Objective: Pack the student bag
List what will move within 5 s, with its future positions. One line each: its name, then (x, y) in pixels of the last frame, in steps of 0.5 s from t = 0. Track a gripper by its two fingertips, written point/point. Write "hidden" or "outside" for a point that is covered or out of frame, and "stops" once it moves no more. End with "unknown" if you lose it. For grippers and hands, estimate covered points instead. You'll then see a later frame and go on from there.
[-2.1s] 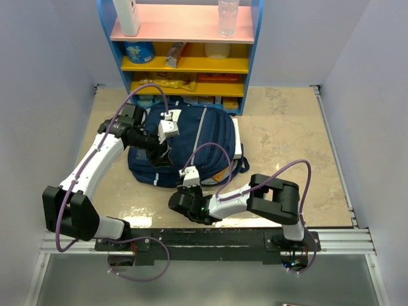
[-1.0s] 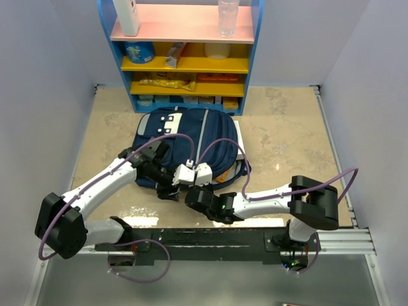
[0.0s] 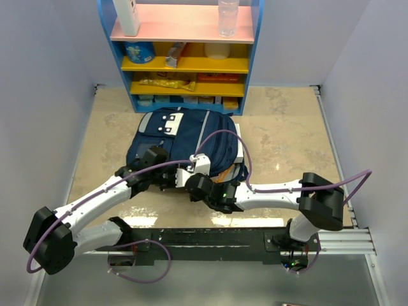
white book: (219, 143) (221, 142) (219, 143) (213, 145) (215, 142) (217, 145) (216, 151) (215, 156) (215, 157) (214, 158) (208, 160)
robot's left gripper: (180, 178)/(180, 181) (182, 175)/(182, 175) (177, 179)/(177, 179) (165, 176)/(165, 177) (146, 153)/(153, 171) (191, 168)/(188, 192) (198, 168)/(198, 192) (199, 178)/(198, 202) (197, 181)/(197, 181) (200, 184)/(200, 184) (186, 182)/(186, 182)
robot's right gripper: (188, 188)/(188, 188) (198, 183)/(198, 183) (205, 183)/(205, 183) (223, 176)/(223, 176) (230, 173)/(230, 173) (225, 177)/(225, 177) (214, 186)/(214, 186) (209, 194)/(209, 194) (210, 195)/(210, 195) (223, 191)/(224, 191) (229, 188)/(233, 187)

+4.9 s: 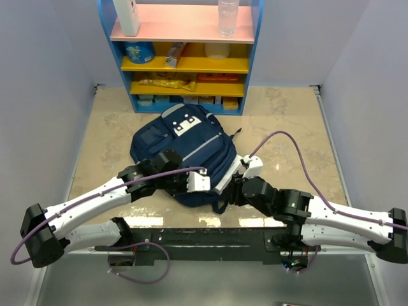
navy blue backpack: (185, 154) (182, 152) (176, 156) (166, 164) (156, 173) (152, 175) (151, 174) (160, 172) (165, 167) stops
white book: (209, 161) (204, 160) (200, 162) hidden hidden hidden hidden hidden hidden hidden hidden
robot's left gripper: (191, 184)/(191, 184) (184, 182)/(184, 183) (182, 188)/(182, 189) (180, 201)/(180, 201) (178, 203)/(178, 204) (177, 201)/(177, 201) (177, 201)/(177, 201) (181, 197)/(181, 197) (184, 195)/(184, 195) (182, 196)/(182, 196) (178, 198)/(178, 198)
robot's right gripper: (223, 190)/(230, 189) (234, 185)/(234, 185) (219, 170)/(219, 170) (192, 165)/(192, 165) (206, 175)/(213, 172) (197, 209)/(203, 197) (191, 202)/(197, 193) (204, 196)/(204, 196) (208, 191)/(208, 191) (206, 196)/(209, 193) (204, 201)/(209, 196)

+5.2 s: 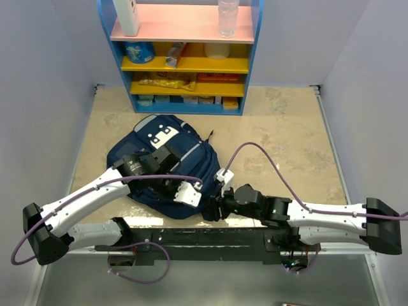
robot's right gripper: (201, 209)/(207, 203) (202, 198)/(208, 193) (203, 202)/(207, 198) (196, 203)/(202, 198) (193, 204)/(193, 204) (207, 204)/(207, 204) (206, 206)/(212, 202) (194, 208)/(205, 198) (197, 200)/(197, 200) (208, 194)/(208, 194) (223, 176)/(223, 176)

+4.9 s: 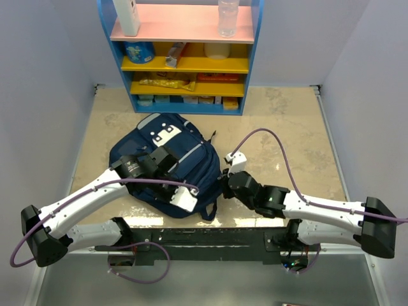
navy blue backpack: (167, 165) (175, 159) (190, 162) (198, 164) (199, 163) (199, 163) (196, 162) (189, 163) (186, 164) (187, 162) (187, 160)
robot's left gripper: (178, 198)/(178, 198) (182, 191)/(182, 191) (177, 178)/(169, 202) (191, 188)/(183, 212) (192, 191)/(190, 199) (192, 188)/(192, 189) (185, 182)/(185, 182) (172, 179)/(172, 179) (174, 181)/(173, 182) (198, 135)/(197, 160) (165, 134)/(177, 154)
robot's right gripper: (220, 181)/(220, 181) (228, 168)/(228, 168) (204, 210)/(204, 210) (202, 212)/(202, 212) (202, 212)/(202, 212) (208, 204)/(208, 204) (222, 191)/(222, 191) (233, 177)/(233, 177) (231, 165)/(232, 165) (233, 140)/(251, 142) (229, 141)/(250, 140)

